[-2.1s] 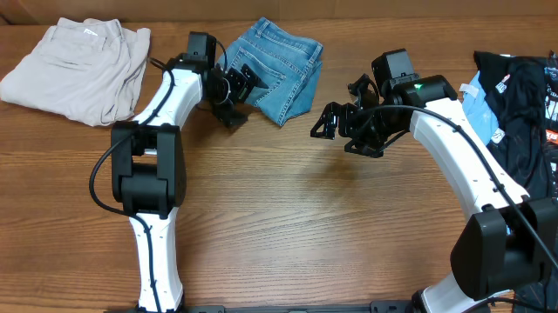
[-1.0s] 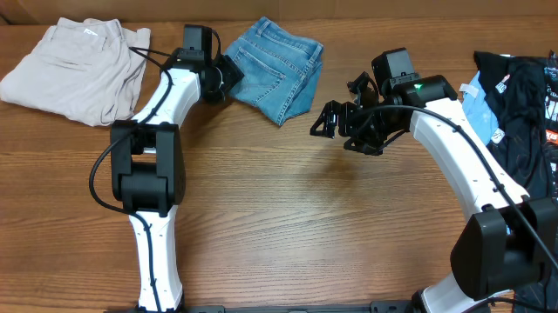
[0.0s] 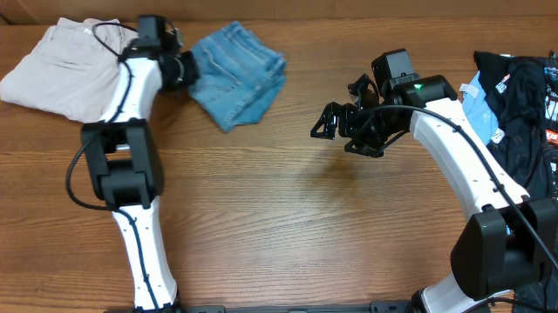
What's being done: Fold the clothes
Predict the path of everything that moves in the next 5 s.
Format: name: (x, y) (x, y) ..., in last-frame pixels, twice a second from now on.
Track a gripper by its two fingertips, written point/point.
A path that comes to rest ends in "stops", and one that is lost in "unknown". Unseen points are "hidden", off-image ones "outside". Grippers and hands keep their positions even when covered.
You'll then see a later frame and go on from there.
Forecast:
folded blue jeans: (236, 75) (194, 58) (167, 48) (142, 42) (124, 41) (108, 48) (92, 56) (82, 62) (81, 66) stops
robot's left gripper: (187, 75)/(189, 74) (147, 48)/(150, 47) (112, 41)/(115, 40) (94, 23)/(98, 22) (77, 22)/(81, 20) (33, 47)/(38, 45) (30, 60)/(39, 55) outside/(9, 65) (30, 58)/(34, 55) (70, 32)/(70, 32) (90, 53)/(90, 53)

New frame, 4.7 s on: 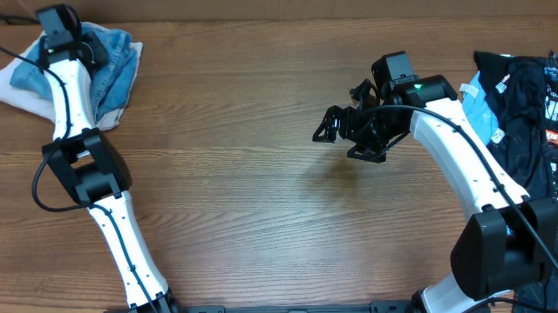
robot's left gripper: (88, 53)/(88, 53) (90, 52)/(91, 52) (79, 41)/(81, 40) (43, 56)/(44, 56) (50, 83)/(51, 82) (49, 83)/(63, 76) (26, 46)/(71, 21) (34, 68)/(83, 40) (38, 83)/(104, 62) (78, 131)/(147, 135) (110, 106)/(164, 109)
robot's right gripper: (314, 140)/(348, 154) (314, 140)/(348, 154) (316, 141)/(350, 155) (317, 141)/(351, 154) (317, 142)/(351, 155) (317, 142)/(351, 155) (318, 142)/(352, 157) (346, 159)/(386, 167) (381, 197)/(426, 199) (424, 222)/(473, 230) (460, 204)/(507, 228)

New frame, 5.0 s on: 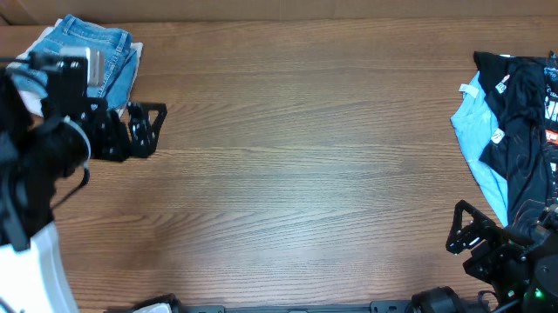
robot's left gripper: (110, 106)/(164, 109) (127, 104)/(171, 99) (104, 127)/(161, 130) (62, 161)/(138, 164) stops
robot's right gripper: (460, 204)/(507, 228) (466, 202)/(514, 228) (471, 199)/(520, 226) (474, 195)/(522, 223) (474, 195)/(522, 223) (474, 195)/(522, 222) (471, 196)/(519, 223) (448, 171)/(486, 197) (420, 159)/(455, 170) (419, 167)/(454, 174) (408, 170)/(448, 171)

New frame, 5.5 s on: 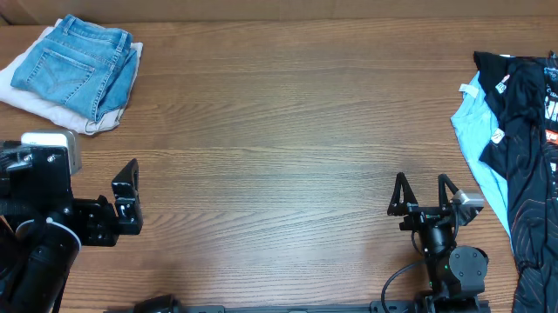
robot's left gripper: (60, 163)/(135, 165) (61, 163)/(136, 165) (65, 169)/(139, 171) (115, 132)/(172, 130) (153, 156)/(197, 156) (145, 176)/(191, 174) (142, 178)/(188, 176) (145, 182)/(191, 181) stops

